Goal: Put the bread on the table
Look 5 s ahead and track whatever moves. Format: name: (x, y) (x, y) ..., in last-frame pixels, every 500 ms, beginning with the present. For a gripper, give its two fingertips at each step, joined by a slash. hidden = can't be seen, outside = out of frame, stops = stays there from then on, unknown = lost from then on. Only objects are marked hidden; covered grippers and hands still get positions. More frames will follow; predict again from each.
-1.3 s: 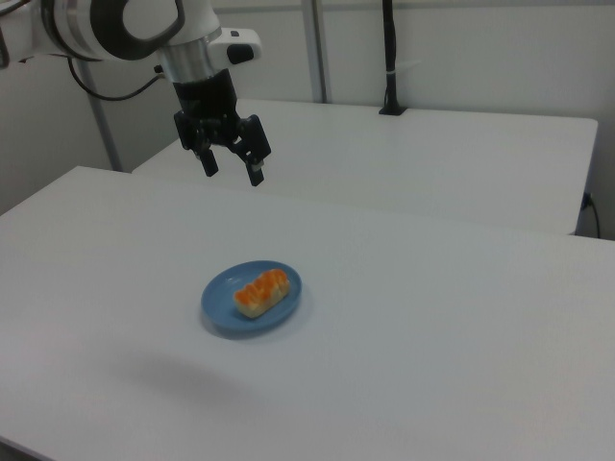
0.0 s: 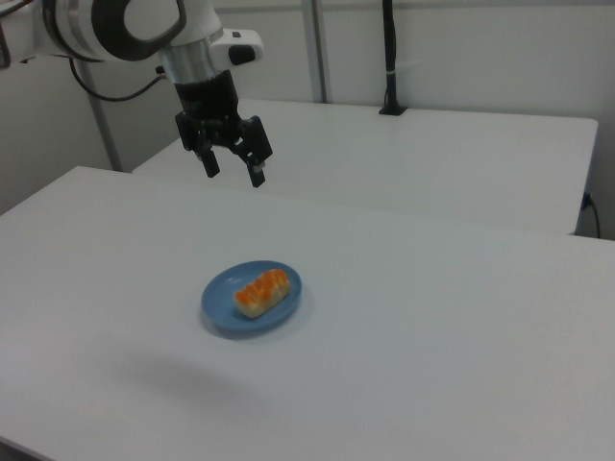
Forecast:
orange-topped bread roll: (261, 293) (261, 293) (261, 293) (261, 293) (259, 291) (256, 289) (203, 247) (179, 257) (168, 274) stops
gripper: (257, 183)/(216, 175) (263, 190)/(221, 182) (275, 224)/(235, 215) (283, 273)/(248, 260) (270, 295)/(238, 280) (252, 302)/(234, 294) (206, 252)/(186, 246) (162, 266)/(140, 264) (170, 286)/(148, 284) (182, 272)/(145, 268) (199, 213)/(165, 209)

